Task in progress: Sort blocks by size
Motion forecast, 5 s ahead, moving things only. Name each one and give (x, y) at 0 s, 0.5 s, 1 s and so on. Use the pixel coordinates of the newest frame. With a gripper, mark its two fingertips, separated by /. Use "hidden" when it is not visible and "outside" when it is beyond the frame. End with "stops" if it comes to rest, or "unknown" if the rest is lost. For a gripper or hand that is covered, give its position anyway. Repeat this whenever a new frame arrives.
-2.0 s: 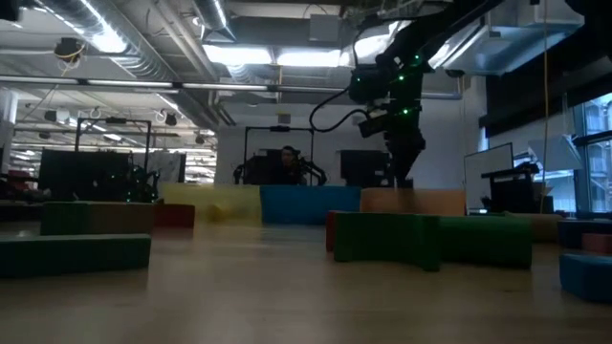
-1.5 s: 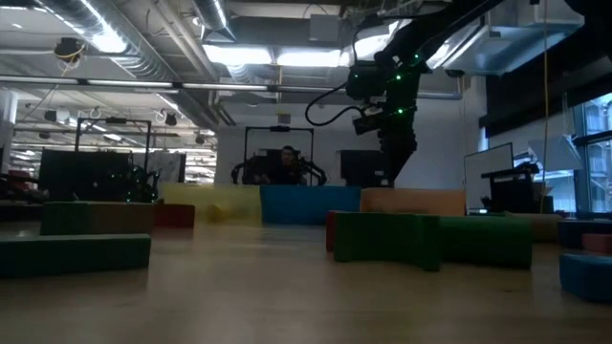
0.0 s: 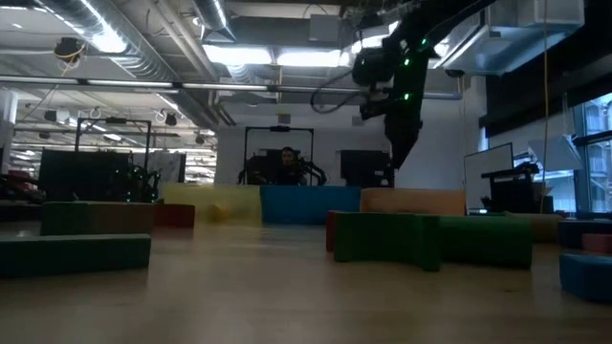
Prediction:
short green block: hidden hidden (80, 157) (194, 130) (227, 147) (222, 179) (219, 198) hidden hidden hidden hidden
green cylinder: (480, 241) (480, 241) (480, 241) (480, 241) (480, 241) (480, 241) (480, 241) (480, 241) (419, 201) (359, 161) (289, 121)
robot's left gripper: outside outside (92, 160)/(70, 159) (209, 137)/(206, 141) (227, 145)/(233, 147) (211, 176)/(224, 179) (212, 165)/(227, 167) (210, 145)/(224, 146) (178, 126)/(190, 127) (142, 84)/(154, 78) (132, 69)/(144, 58)
robot's right gripper: (396, 168)/(397, 163) (391, 95)/(390, 99) (423, 74)/(414, 84) (444, 40)/(435, 60) (477, 36)/(464, 65) (496, 58)/(475, 87) (483, 139)/(478, 154) (478, 207)/(476, 213) (493, 258)/(489, 252) (414, 185)/(413, 186) (283, 130)/(288, 130)

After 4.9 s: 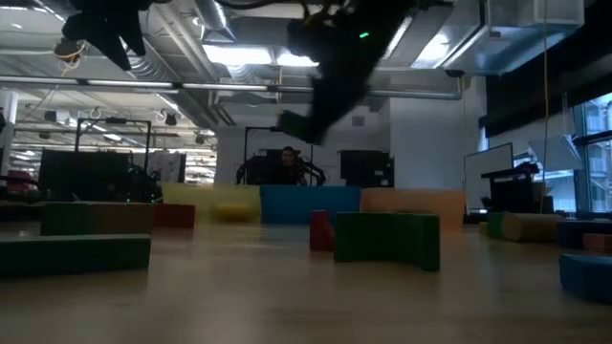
green cylinder: (300, 127) (254, 108) (251, 137) (243, 133) (241, 169) hidden hidden hidden hidden hidden hidden
red block: (173, 215) (173, 215) (173, 215) (173, 215) (173, 215) (173, 215) (173, 215) (173, 215) (198, 208) (329, 118) (369, 109)
robot's left gripper: (131, 70)/(144, 58) (139, 89)/(151, 77) (160, 103)/(172, 90) (163, 108)/(175, 95) (163, 108)/(175, 95) (165, 116)/(174, 106) (167, 172)/(170, 175) (172, 211)/(174, 216) (202, 219)/(203, 220) (335, 127)/(336, 126) (373, 113)/(375, 111)
robot's right gripper: (305, 140)/(310, 139) (248, 115)/(255, 118) (245, 145)/(253, 147) (238, 139)/(246, 143) (236, 141)/(247, 146) (247, 129)/(260, 136) (317, 38)/(324, 49) outside/(396, 15) outside/(458, 9) (526, 57)/(511, 67) (563, 130)/(543, 130)

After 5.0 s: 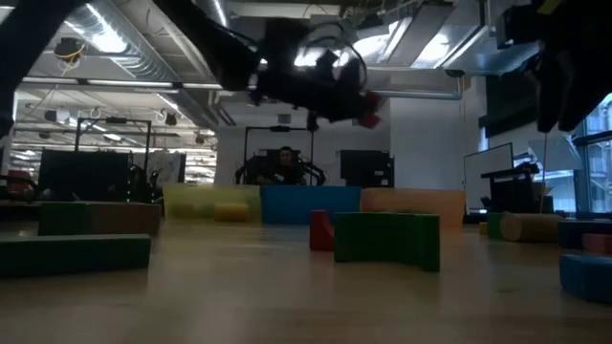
small green arch block: (507, 226) (507, 226) (507, 226) (507, 226) (507, 226) (486, 211) (452, 188) (417, 164) (401, 175) hidden hidden
robot's left gripper: (373, 113)/(375, 111) (388, 153)/(394, 151) (382, 156)/(395, 152) (378, 113)/(390, 110) (350, 96)/(360, 92) (320, 105)/(327, 100) (269, 122)/(274, 118) (258, 144)/(261, 137) (242, 130)/(241, 112) (133, 158)/(147, 151) (136, 176)/(159, 176)
robot's right gripper: (563, 130)/(543, 130) (534, 130)/(516, 126) (530, 169)/(512, 161) (509, 194)/(490, 188) (513, 212)/(499, 207) (517, 235)/(505, 230) (460, 195)/(455, 193) (413, 168)/(411, 165) (401, 170)/(401, 166) (392, 166)/(391, 160) (394, 168)/(394, 161)

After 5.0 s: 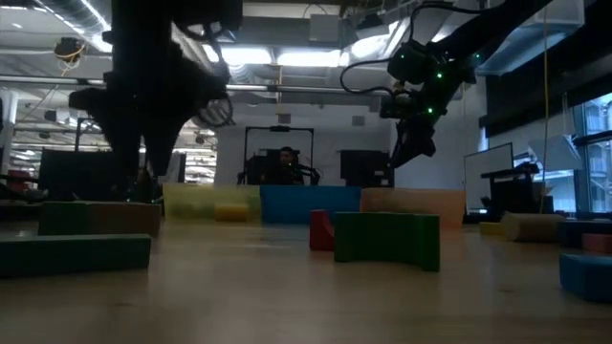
brown wooden block: (133, 219) (133, 219) (133, 219) (204, 199) (285, 180) (366, 161) hidden hidden hidden hidden hidden
robot's left gripper: (136, 176)/(159, 176) (127, 206)/(152, 208) (137, 220)/(155, 220) (206, 211)/(214, 209) (330, 118)/(334, 112) (370, 153)/(375, 149) (384, 150)/(389, 148) (379, 155)/(391, 151) (379, 145)/(391, 140) stops
robot's right gripper: (394, 168)/(394, 161) (395, 168)/(395, 162) (395, 168)/(395, 162) (400, 146)/(402, 141) (397, 87)/(397, 94) (441, 62)/(433, 76) (506, 90)/(500, 102) (567, 117)/(573, 123) outside outside outside

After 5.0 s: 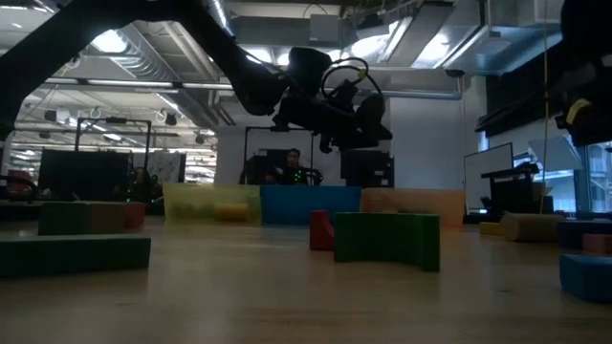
flat blue block: hidden hidden hidden hidden (607, 214) (565, 164) (431, 139) (367, 144) (327, 155) hidden hidden
robot's left gripper: (379, 142)/(391, 137) (379, 142)/(391, 137) (379, 142)/(391, 137) (383, 141)/(395, 136) (390, 103)/(402, 98) (349, 72)/(357, 66) (326, 85)/(330, 75) (273, 107)/(272, 91) (180, 116)/(176, 94) (120, 91)/(107, 49) (65, 181)/(29, 146)
robot's right gripper: outside outside outside outside outside outside (443, 146)/(446, 144) (349, 131)/(352, 132) (325, 163)/(328, 164) (319, 173)/(327, 175) (320, 174)/(327, 175)

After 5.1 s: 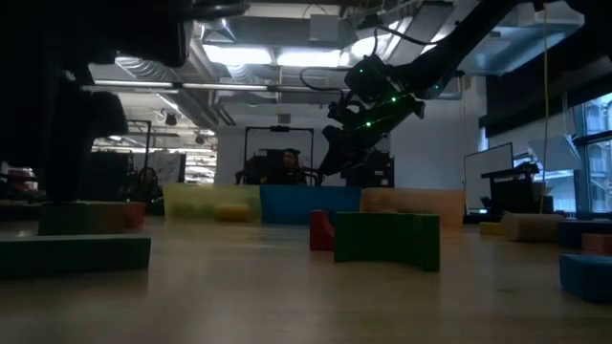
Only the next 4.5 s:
long flat green block: (71, 255) (71, 255) (82, 254) (141, 249) (199, 243) (223, 241) stops
robot's left gripper: (64, 194)/(30, 165) (63, 249)/(32, 239) (74, 273)/(40, 277) (132, 243)/(127, 244) (240, 207)/(240, 206) (209, 207)/(203, 196) (222, 213)/(210, 200) (230, 210)/(210, 208) (231, 215)/(217, 215) (218, 239)/(202, 244)
robot's right gripper: (319, 174)/(327, 174) (320, 175)/(328, 176) (321, 175)/(328, 176) (329, 152)/(335, 154) (394, 75)/(397, 82) (421, 58)/(424, 69) stops

